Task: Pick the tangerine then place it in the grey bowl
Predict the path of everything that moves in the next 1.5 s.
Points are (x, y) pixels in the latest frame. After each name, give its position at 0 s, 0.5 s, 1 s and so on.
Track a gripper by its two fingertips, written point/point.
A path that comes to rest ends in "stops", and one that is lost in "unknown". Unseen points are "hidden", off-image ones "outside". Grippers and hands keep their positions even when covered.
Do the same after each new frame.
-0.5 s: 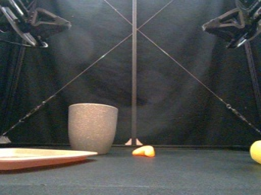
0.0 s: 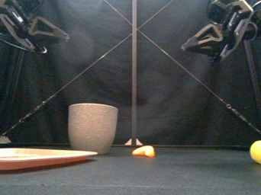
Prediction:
robot's right gripper: (184, 44)/(184, 46) (160, 76)/(164, 92) (143, 115)/(155, 128) (138, 134)/(152, 144)

